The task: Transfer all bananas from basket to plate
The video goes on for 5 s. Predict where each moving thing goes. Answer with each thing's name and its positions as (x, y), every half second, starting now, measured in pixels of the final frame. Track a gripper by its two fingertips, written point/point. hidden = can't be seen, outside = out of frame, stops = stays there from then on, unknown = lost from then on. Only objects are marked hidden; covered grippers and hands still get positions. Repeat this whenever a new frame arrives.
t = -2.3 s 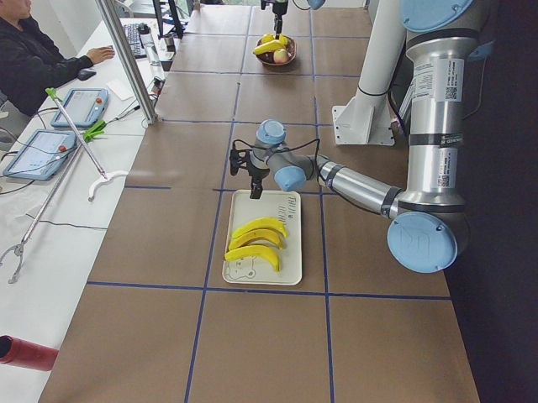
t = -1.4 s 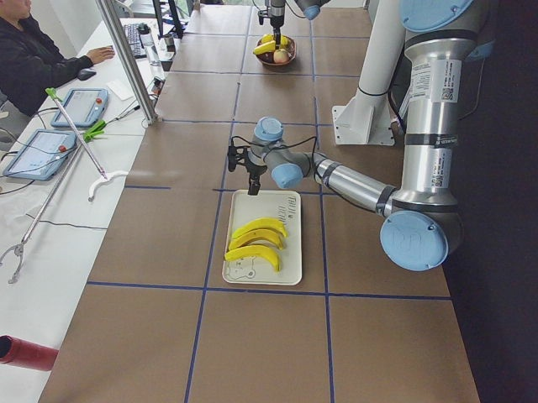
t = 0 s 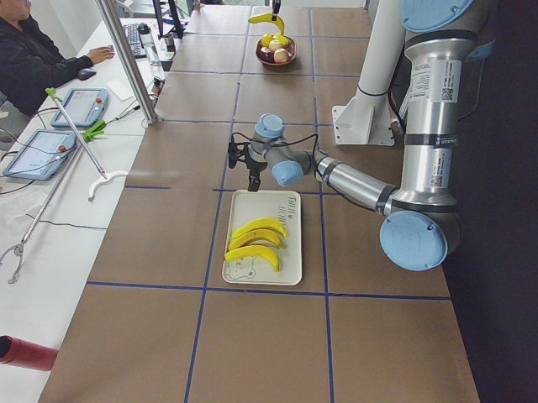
yellow banana: (267, 19) (265, 37) (262, 55) (271, 65) (280, 76) (280, 76) (280, 76) (279, 76) (278, 76) (270, 104) (259, 144)
robot's left gripper: (250, 189)/(250, 169) (249, 170)/(247, 150) (250, 130)/(245, 109) (267, 93)/(262, 71) (273, 88)/(268, 66) (271, 88)/(266, 67) (273, 87)/(268, 67) (272, 83)/(270, 71) (271, 80)/(269, 72) (260, 94)/(258, 86) (248, 147)/(246, 139)
robot's right gripper: (275, 21)/(275, 18) (267, 29)/(267, 28) (270, 54)/(271, 55) (283, 70)/(284, 72) (288, 76)/(288, 78) (289, 76)/(289, 78) (289, 76)/(289, 78) (289, 76)/(289, 78) (289, 72)/(289, 76) (291, 62)/(291, 68) (280, 48)/(281, 52)

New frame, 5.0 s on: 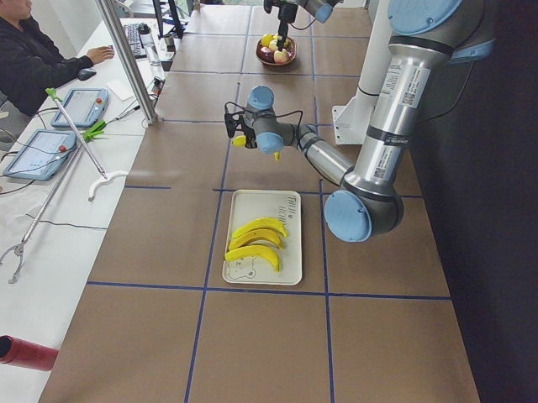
yellow banana: (259, 144) (262, 174) (265, 205) (265, 205) (265, 205) (265, 205) hidden hidden hidden (265, 205) (265, 205)
robot's left gripper: (248, 147)/(246, 139) (254, 195)/(253, 188) (255, 205)/(253, 191) (249, 200)/(247, 179) (231, 219)/(236, 195) (228, 251)/(236, 223) (243, 280)/(248, 250) (251, 289)/(254, 258) (255, 298)/(256, 267) (251, 296)/(253, 265) (248, 293)/(251, 262)
robot's right gripper: (280, 48)/(281, 52) (267, 43)/(268, 41) (263, 37)/(262, 32) (260, 25)/(258, 17) (267, 8)/(263, 2) (271, 4)/(268, 1) (266, 3)/outside (267, 3)/outside (268, 2)/outside (269, 3)/outside outside

